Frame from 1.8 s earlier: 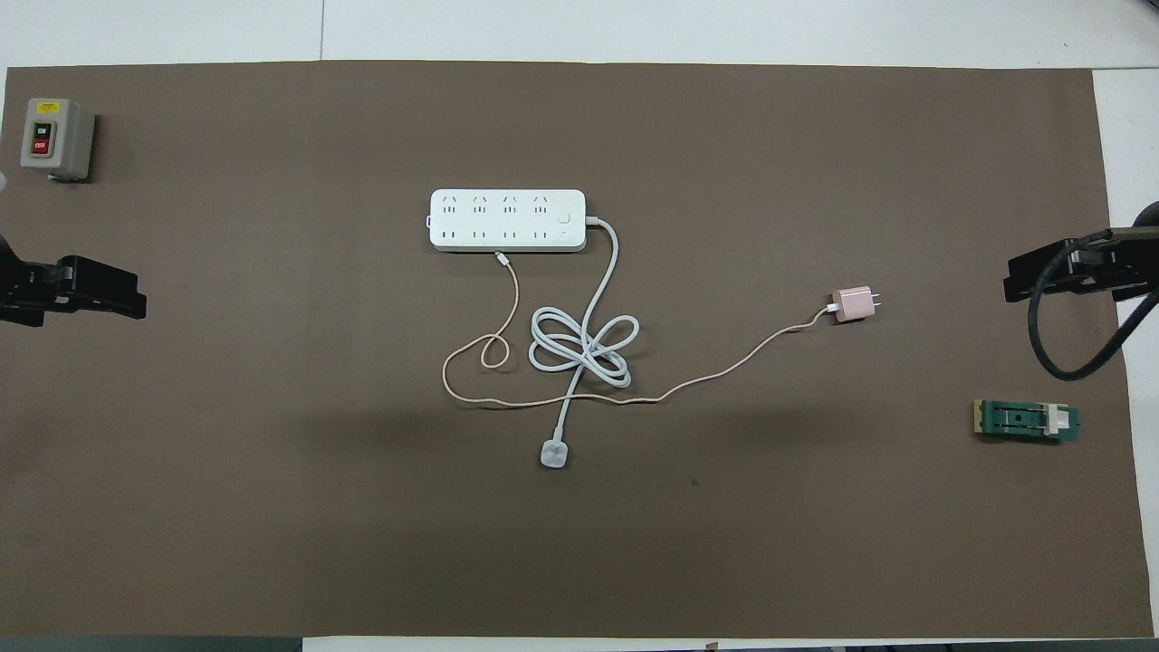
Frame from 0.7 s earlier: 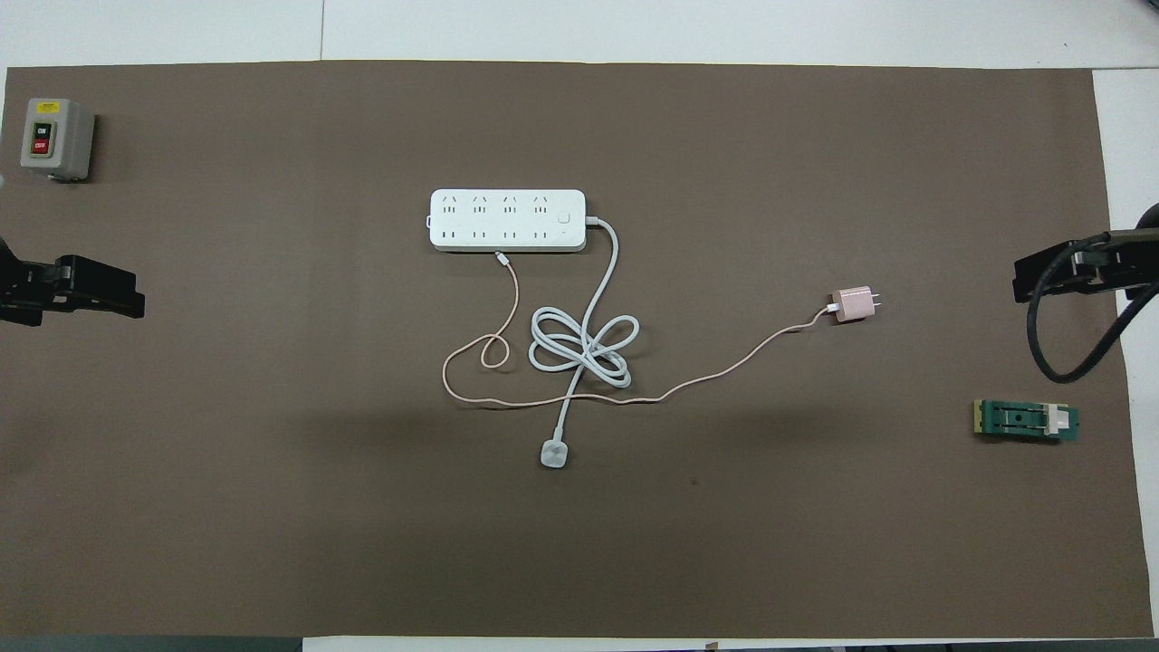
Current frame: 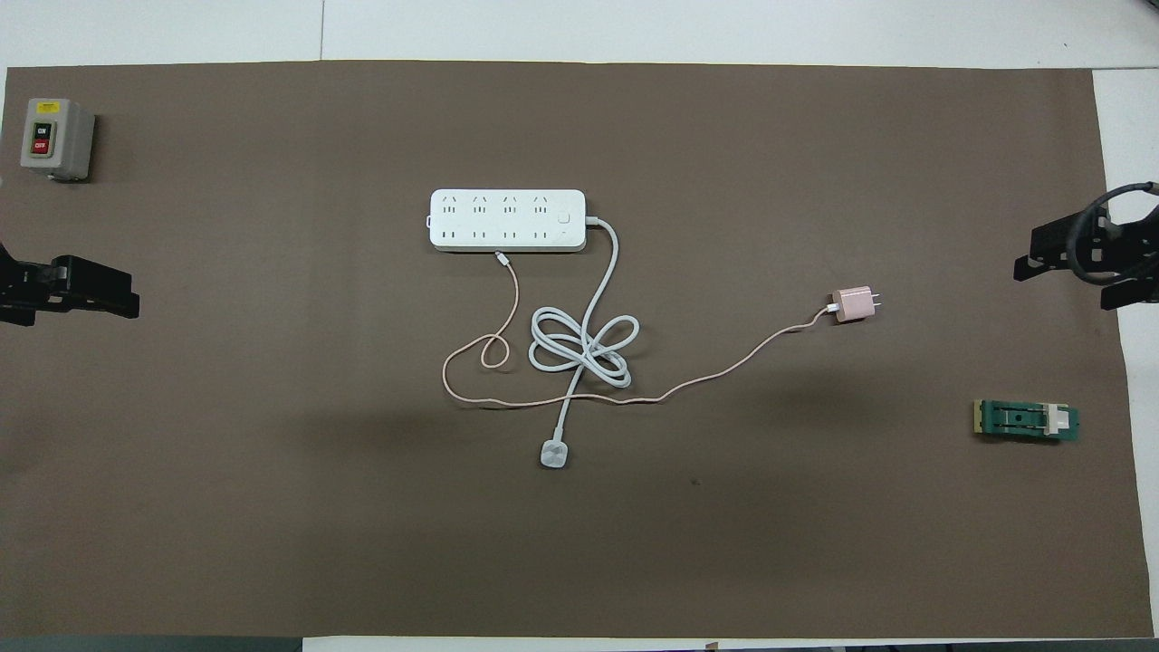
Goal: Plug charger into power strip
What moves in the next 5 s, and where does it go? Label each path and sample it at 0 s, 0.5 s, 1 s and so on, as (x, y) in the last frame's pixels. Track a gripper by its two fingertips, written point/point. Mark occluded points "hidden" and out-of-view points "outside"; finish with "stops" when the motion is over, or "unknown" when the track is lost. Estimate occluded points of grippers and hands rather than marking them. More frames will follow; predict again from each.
pink charger with cable: (855, 304) (855, 304) (855, 304) (855, 304) (855, 304) (855, 304) (855, 304) (855, 309) (819, 277) (752, 241) (629, 217)
robot's left gripper: (127, 306)/(28, 315) (126, 306)/(27, 314) (129, 305)/(30, 313) (133, 298)/(33, 307) (137, 296)/(38, 305) (127, 287)/(26, 296) (123, 266)/(23, 288) (262, 252)/(192, 287) (335, 184)/(301, 230) (366, 191)/(361, 224) (325, 229)/(349, 250)
robot's right gripper: (1081, 301)/(1004, 265) (978, 302)/(930, 243) (919, 313)/(885, 252) (896, 322)/(870, 262) (888, 324)/(865, 265) (879, 338)/(854, 280) (874, 340)/(851, 283) (857, 325)/(845, 296) (834, 297)/(822, 267) (751, 256)/(741, 221) (622, 238)/(615, 201)

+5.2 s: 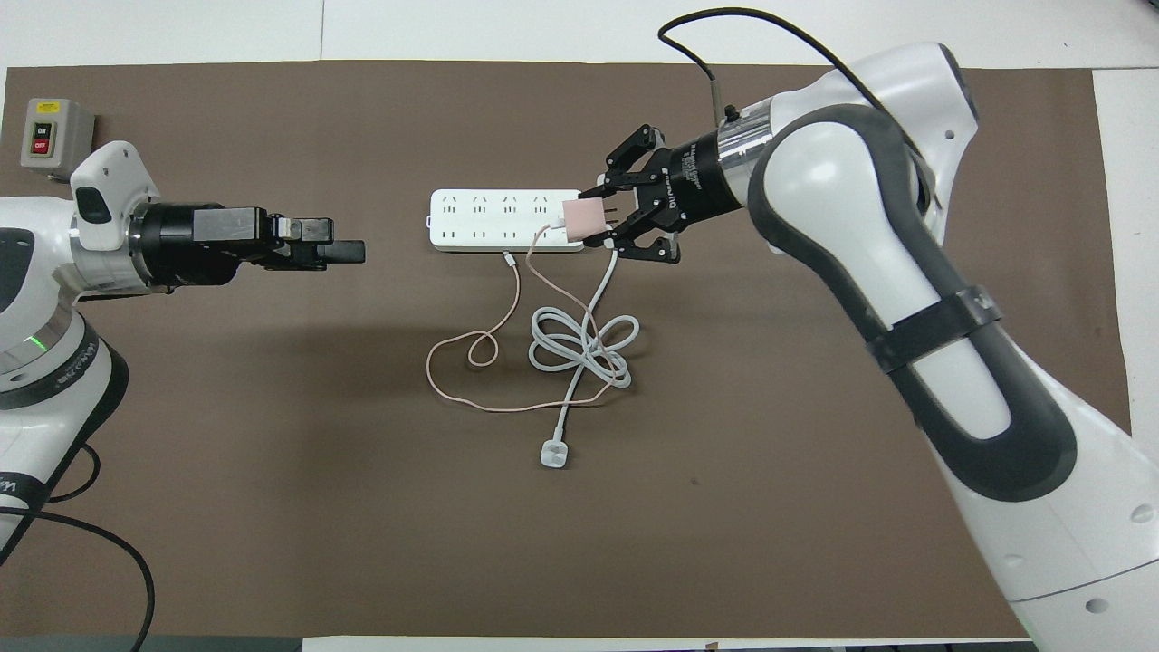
pink charger with cable: (585, 219) (498, 229) (476, 244) (469, 238) (469, 228) (469, 228) (469, 228) (469, 228) (469, 228) (469, 229) (455, 223)
robot's left gripper: (336, 230)/(366, 248) (378, 214)/(411, 234) (391, 194)/(415, 216) (406, 211)/(425, 229) (417, 241)/(431, 256) (453, 248)/(458, 263) (456, 235)/(461, 250) (462, 222)/(467, 239) (469, 218)/(472, 232) (477, 223)/(479, 228) (467, 224)/(470, 227)
robot's right gripper: (575, 241)/(570, 203) (502, 253)/(500, 214) (479, 267)/(476, 227) (474, 261)/(472, 221) (475, 252)/(473, 211) (475, 252)/(473, 211) (475, 252)/(473, 211) (475, 251)/(473, 211) (475, 251)/(473, 211) (472, 249)/(471, 209) (481, 268)/(479, 187)

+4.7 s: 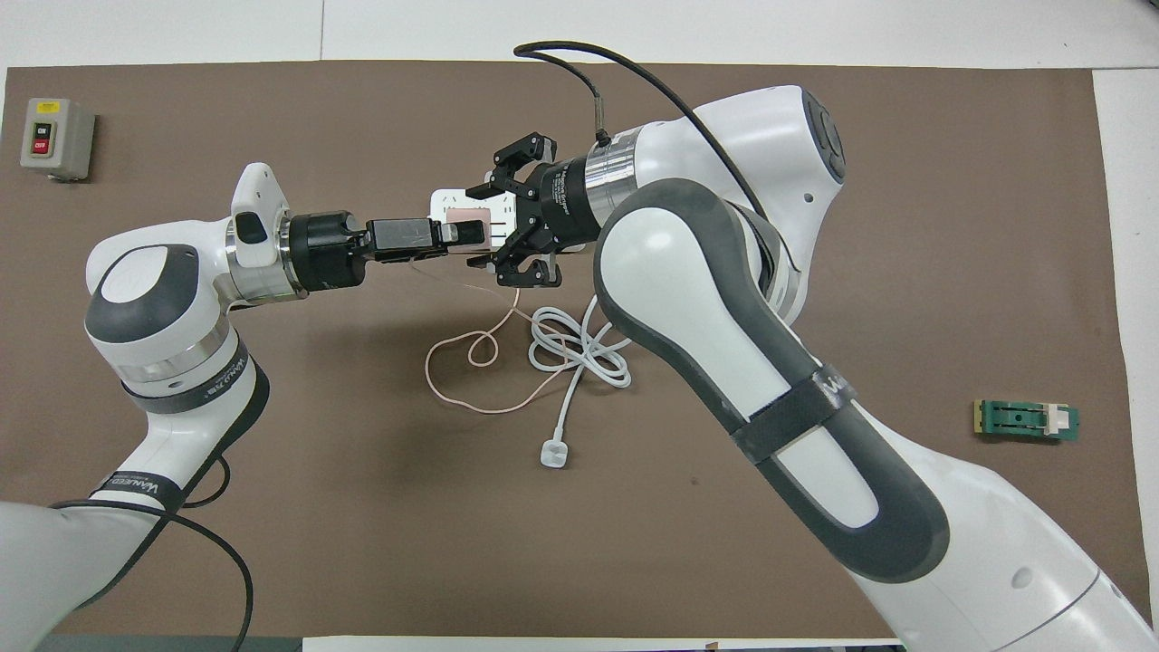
pink charger with cable: (469, 230) (442, 216) (399, 214) (348, 212) (242, 214) (186, 225) (219, 243) (284, 240) (385, 214) (419, 218) (444, 226)
robot's left gripper: (479, 227)/(481, 230) (452, 215)/(455, 218) (422, 202)/(420, 205) (343, 213)/(335, 218) (244, 220)/(226, 233) (204, 215)/(181, 231) (248, 238)/(233, 263) (312, 213)/(306, 240) (388, 206)/(390, 229) (432, 212)/(435, 233) (447, 219)/(449, 239)
robot's right gripper: (474, 257)/(472, 201) (493, 259)/(493, 178) (592, 184)/(601, 99) (680, 158)/(685, 69) (758, 175)/(733, 95) (865, 193)/(805, 147) (981, 190)/(896, 182) (1092, 214)/(991, 221) (1113, 278)/(1011, 284) stops

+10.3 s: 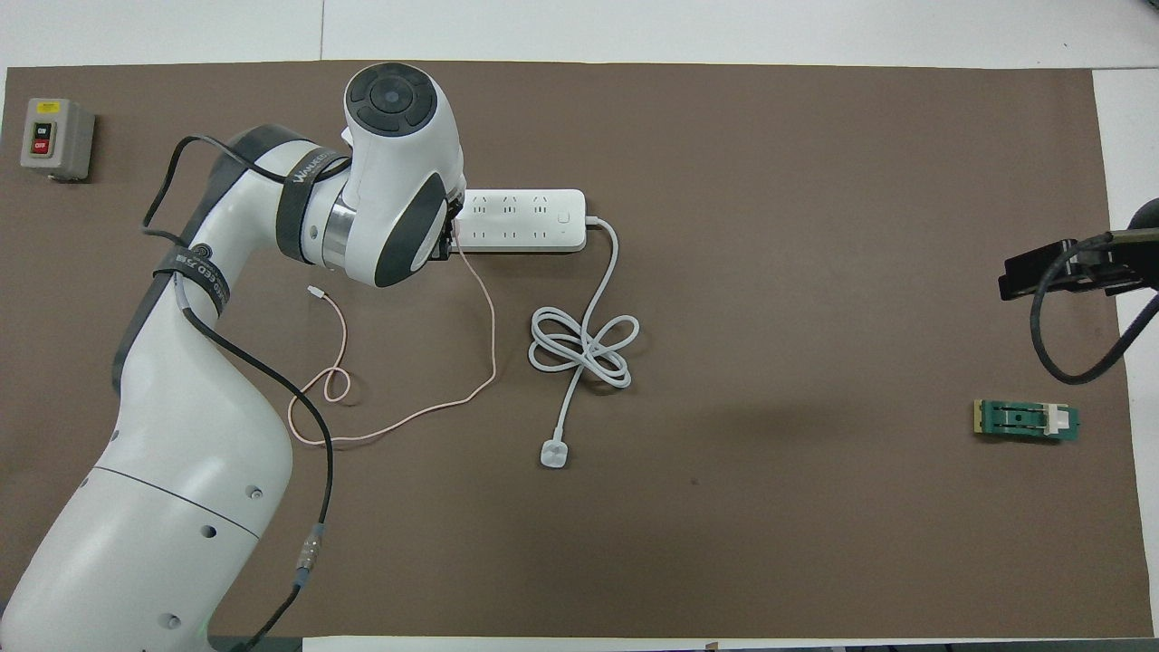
robot's left gripper: (443, 216)/(443, 235) (445, 216)/(445, 235) (445, 216)/(445, 235) (441, 212)/(440, 231) (437, 209)/(437, 229) (440, 211)/(440, 231) (448, 223)/(447, 242) (448, 223)/(447, 242) (433, 196)/(426, 257) (331, 152)/(304, 225) (181, 137)/(113, 194)

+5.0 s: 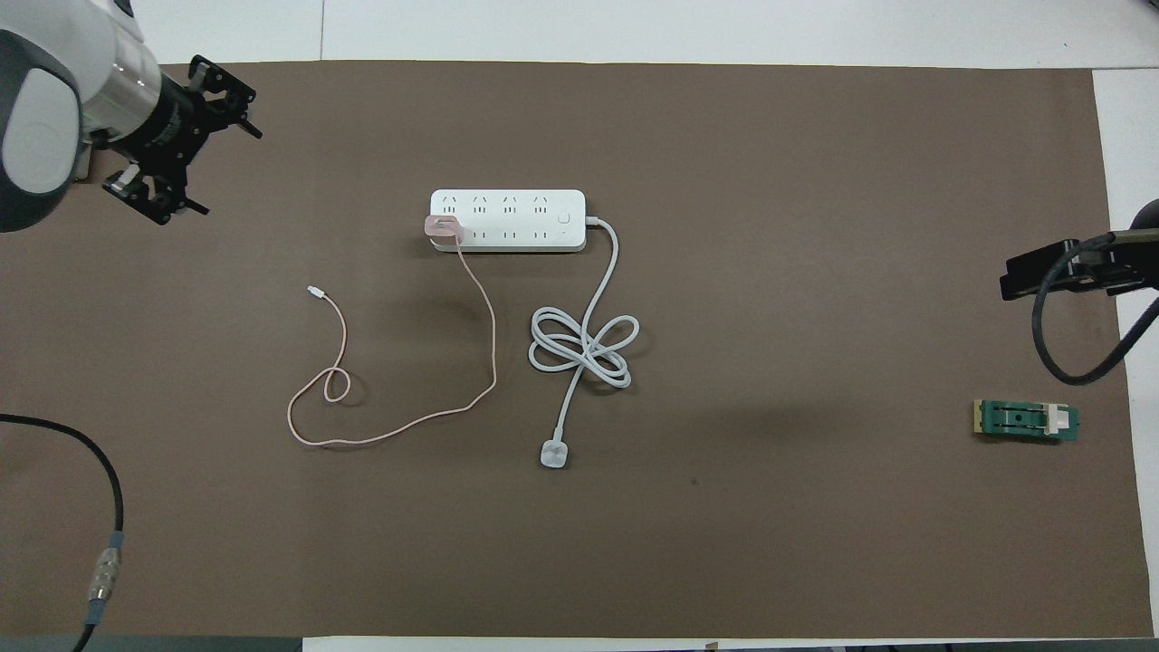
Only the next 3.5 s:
robot's left gripper: (181, 137)/(113, 194) (33, 197)/outside (19, 251)/outside (92, 268)/outside (101, 287)/outside (136, 290)/(34, 303) stops

